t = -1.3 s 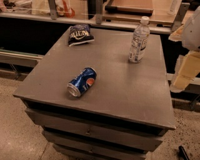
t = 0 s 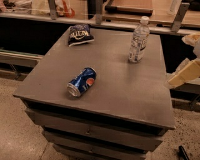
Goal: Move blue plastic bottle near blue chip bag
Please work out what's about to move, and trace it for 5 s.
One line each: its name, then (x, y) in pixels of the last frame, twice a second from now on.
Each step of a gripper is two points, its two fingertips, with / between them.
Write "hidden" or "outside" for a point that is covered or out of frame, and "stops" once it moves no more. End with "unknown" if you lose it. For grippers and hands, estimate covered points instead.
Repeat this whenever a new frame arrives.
clear plastic water bottle: (139, 41) (139, 41) (139, 41) (139, 41) (139, 41) (139, 41) (139, 41) (139, 41) (139, 41) (139, 40) (136, 38)
robot gripper: (166, 85)/(183, 39) (162, 76)/(187, 36) (157, 69)/(189, 36) (153, 65)/(189, 40) (152, 63)/(187, 40) (139, 60)/(173, 40) (131, 58)/(163, 40) (126, 56)/(157, 40) (124, 54)/(154, 38) (126, 47)/(145, 36) (124, 43)/(139, 34)

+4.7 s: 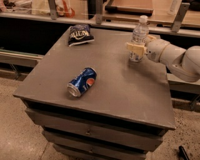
clear plastic water bottle: (139, 40) (134, 37) (127, 32) (119, 25) (111, 22) (106, 22) (105, 24) (104, 26) stops
robot gripper: (126, 45)/(142, 36) (122, 41)/(137, 33) (116, 35)/(130, 28) (109, 29)/(123, 22) (102, 27)/(115, 20) (98, 27)/(110, 20) (97, 29)/(109, 22) (96, 30)/(108, 23) (95, 30)/(108, 23) (93, 36)/(113, 25) (100, 40)/(125, 25)

